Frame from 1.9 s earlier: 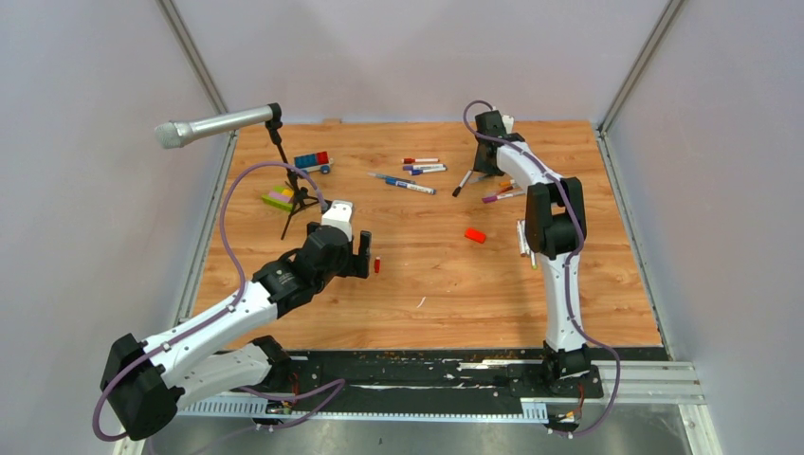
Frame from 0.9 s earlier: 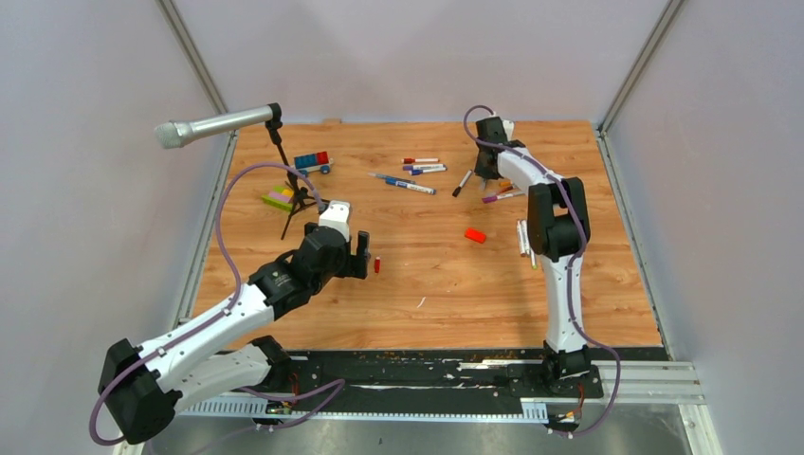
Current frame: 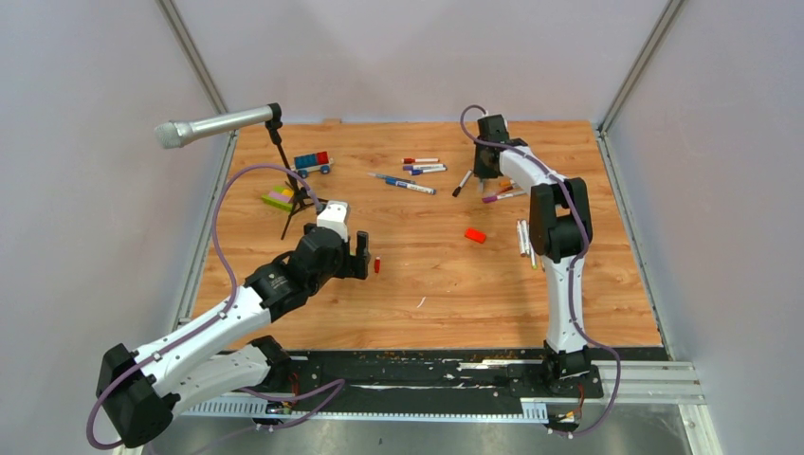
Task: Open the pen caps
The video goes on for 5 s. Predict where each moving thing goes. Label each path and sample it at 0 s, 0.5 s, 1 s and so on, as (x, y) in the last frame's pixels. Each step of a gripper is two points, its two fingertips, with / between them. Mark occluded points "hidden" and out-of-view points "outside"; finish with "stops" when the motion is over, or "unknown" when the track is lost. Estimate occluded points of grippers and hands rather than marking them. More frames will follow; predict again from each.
thin dark green pen: (485, 176) (482, 165) (477, 175) (471, 186) (466, 195) (468, 195) (448, 213) (442, 232) (448, 240) (457, 217) (465, 186)
translucent grey pen cap: (481, 187) (485, 181) (480, 193) (474, 205) (470, 215) (469, 217) (445, 238) (436, 257) (441, 264) (446, 266) (450, 267)
robot's left gripper: (336, 249)/(369, 255) (353, 245)/(385, 251) (410, 234)/(434, 236) (451, 226)/(470, 225) (467, 223)/(481, 220) (478, 221)/(478, 221) (454, 246)/(454, 246) (439, 263)/(439, 263) (448, 271)/(448, 271) (451, 270)/(451, 270) (456, 253)/(456, 253)
robot's right gripper: (482, 176)/(484, 176) (482, 166)/(484, 167) (475, 191)/(477, 192) (468, 203)/(470, 204) (467, 203)/(468, 204) (467, 204)/(469, 205) (464, 213)/(479, 201) (465, 248)/(466, 228) (446, 249)/(447, 238) (442, 247)/(443, 242) (446, 218)/(446, 218)

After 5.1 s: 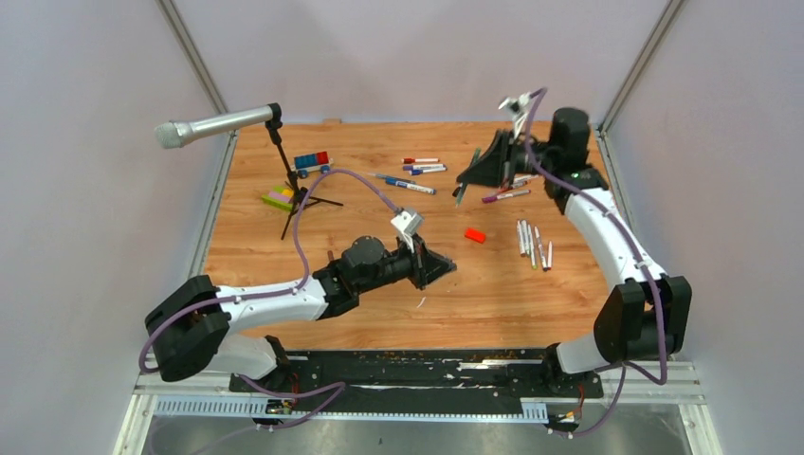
thin dark green pen: (467, 177) (496, 198) (524, 218) (536, 221) (540, 221) (543, 222) (552, 226) (570, 239) (567, 246) (554, 248) (552, 249)
translucent grey pen cap: (451, 268) hidden hidden hidden hidden hidden (387, 271) hidden hidden hidden hidden
robot's left gripper: (454, 263)/(454, 263) (435, 285)/(435, 285) (395, 271)/(395, 271) (395, 267)/(395, 267) (386, 271)/(389, 271) (385, 268)/(392, 269) (384, 255)/(400, 257) (369, 260)/(397, 265) stops
robot's right gripper: (457, 178)/(458, 177) (479, 182)/(480, 181) (515, 220)/(516, 219) (524, 220)/(525, 219) (527, 220)/(529, 219) (529, 219)/(531, 219) (542, 223)/(543, 222) (563, 239)/(565, 239) (561, 247)/(563, 248) (558, 249)/(562, 251) (553, 243)/(559, 244)

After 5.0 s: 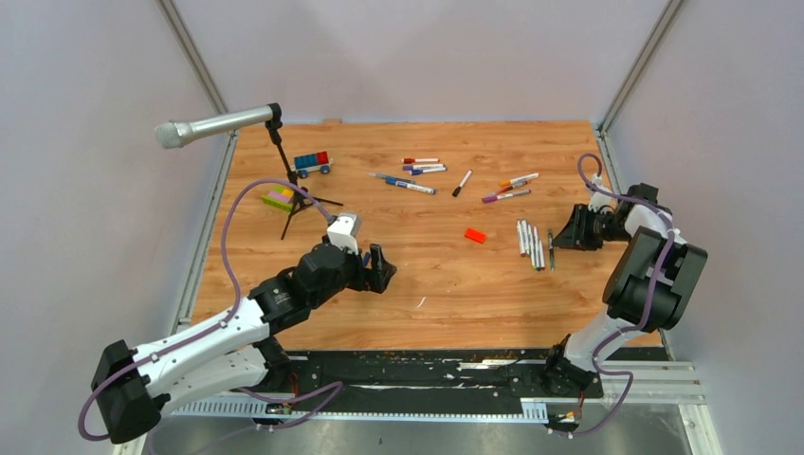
white marker with purple tip: (505, 196) (505, 196) (505, 196) (505, 196) (505, 196) (507, 197) (507, 200) (504, 207) (492, 210) (477, 215) (464, 245)
purple pen cap: (490, 199) (490, 199) (490, 199) (490, 199) (490, 199) (490, 199) (490, 199) (487, 201) (475, 204) (461, 205) (451, 229)
robot's left gripper: (364, 259)/(395, 267) (361, 258)/(391, 265) (359, 259)/(389, 265) (358, 262)/(389, 268) (358, 263)/(389, 269) (358, 263)/(389, 269) (358, 263)/(390, 269) (358, 262)/(389, 268) (360, 261)/(391, 267) (370, 261)/(397, 266) (393, 247)/(410, 249)
robot's right gripper: (553, 242)/(558, 244) (544, 214)/(550, 214) (509, 208)/(517, 199) (503, 199)/(508, 187) (504, 203)/(508, 192) (507, 203)/(510, 194) (508, 206)/(511, 198) (506, 210)/(507, 208) (490, 214)/(491, 212) (477, 210)/(477, 208) (462, 254)/(463, 252)

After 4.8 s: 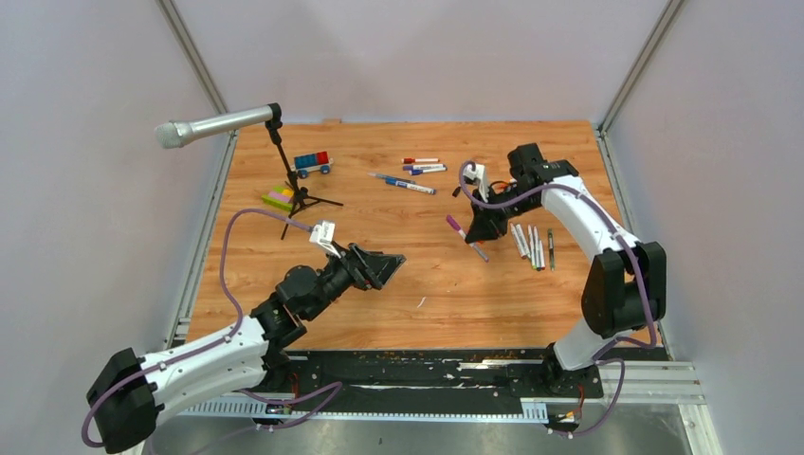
white marker with purple tip: (467, 238) (459, 260) (456, 260) (454, 259) (451, 256) (450, 266) (470, 265) (493, 252) stops
purple pen cap: (454, 222) (447, 241) (445, 240) (443, 239) (439, 236) (398, 198) (373, 200) (378, 234) hidden hidden hidden
robot's left gripper: (384, 253)/(403, 255) (417, 232)/(434, 234) (446, 236)/(458, 236) (450, 240)/(450, 240) (451, 235)/(451, 235) (381, 162)/(381, 162) (379, 198)/(379, 198) (388, 254)/(388, 254) (403, 263)/(403, 263) (399, 270)/(399, 270) (397, 273)/(399, 274)
robot's right gripper: (466, 240)/(466, 238) (457, 263)/(457, 261) (455, 261)/(454, 259) (454, 267)/(453, 259) (445, 265)/(445, 264) (439, 283)/(439, 282) (461, 276)/(461, 274) (483, 259)/(483, 257) stops

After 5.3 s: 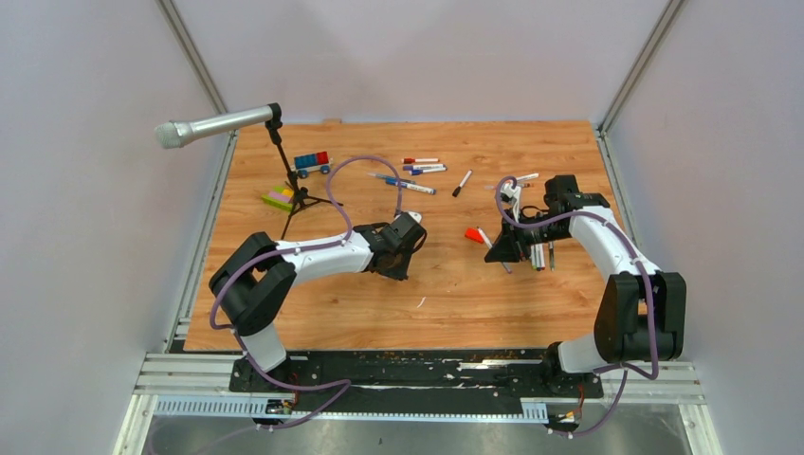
white marker with purple tip: (495, 250) (502, 247) (530, 239) (564, 238) (566, 246) (558, 253) (558, 253) (558, 253) (558, 253) (558, 253) hidden
robot's left gripper: (395, 273)/(400, 274) (395, 261)/(405, 264) (371, 254)/(401, 262) (361, 254)/(393, 260) (360, 255)/(392, 260) (360, 254)/(392, 260) (355, 249)/(388, 254) stops
robot's right gripper: (485, 258)/(485, 256) (489, 256)/(489, 254) (523, 242)/(525, 241) (558, 241)/(561, 240) (559, 250)/(563, 251) (558, 251)/(563, 252) (551, 235)/(555, 235) (523, 185)/(529, 183) (521, 176)/(532, 178) (520, 174)/(532, 177) (510, 177)/(519, 180)

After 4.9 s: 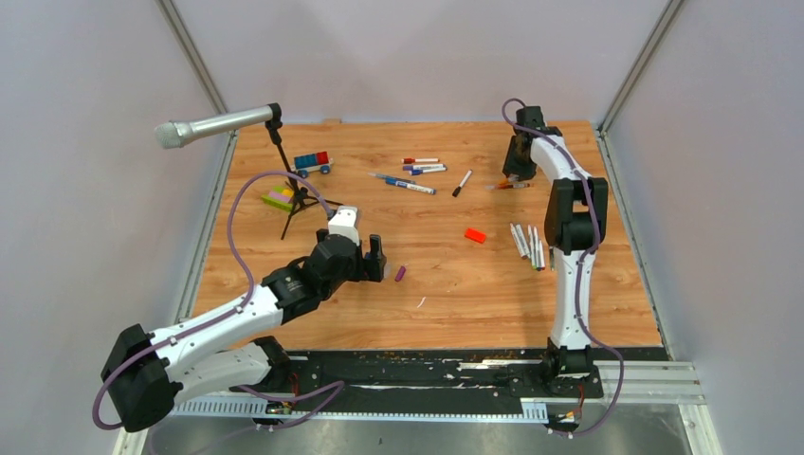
white marker with orange cap: (519, 181) (516, 173) (498, 169) (481, 173) (470, 184) (465, 194) (461, 201) (458, 207) (455, 219) (445, 240) (446, 248)
robot's left gripper: (350, 253)/(384, 257) (350, 252)/(384, 256) (351, 252)/(384, 256) (359, 251)/(391, 255) (382, 247)/(409, 250) (434, 233)/(456, 233) (465, 227)/(480, 225) (474, 226)/(476, 225) (463, 242)/(463, 242) (449, 268)/(449, 268) (447, 274)/(447, 274)
robot's right gripper: (512, 177)/(521, 180) (508, 177)/(515, 179) (494, 177)/(497, 178) (479, 183)/(482, 183) (467, 192)/(469, 192) (464, 209)/(465, 209) (463, 211)/(464, 212) (460, 214)/(461, 214) (463, 231)/(469, 218) (462, 252)/(459, 234) (446, 256)/(443, 244)

